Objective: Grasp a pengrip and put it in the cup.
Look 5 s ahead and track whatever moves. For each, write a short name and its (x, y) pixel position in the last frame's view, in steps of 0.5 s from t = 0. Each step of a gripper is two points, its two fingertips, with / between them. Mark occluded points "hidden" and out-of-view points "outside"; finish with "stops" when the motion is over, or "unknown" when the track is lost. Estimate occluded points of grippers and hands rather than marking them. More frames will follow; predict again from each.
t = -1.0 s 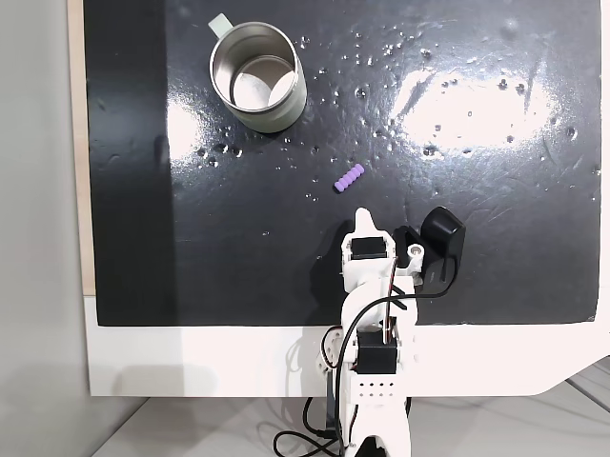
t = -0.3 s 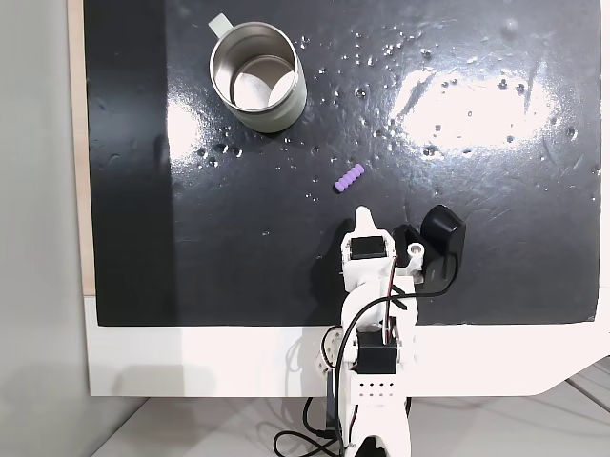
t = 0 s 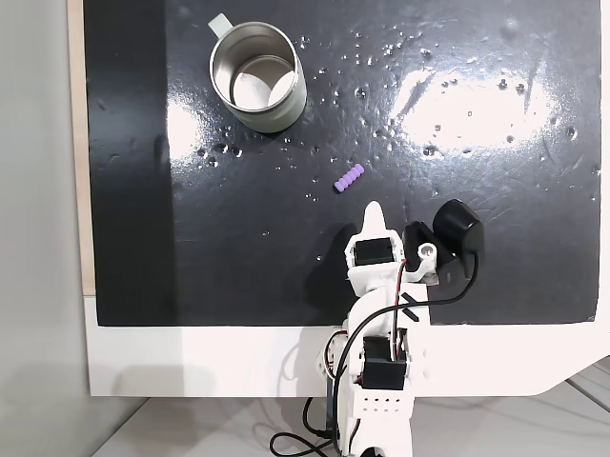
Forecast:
gripper: (382, 205)/(382, 205) (389, 189)/(380, 166) (382, 180)/(368, 152) (365, 181)/(349, 156) (359, 177)/(358, 176) (361, 178)/(360, 177) (346, 119)/(345, 117) (296, 70)/(296, 69) (267, 77)/(267, 75) (267, 73)/(263, 59) (269, 72)/(259, 36)

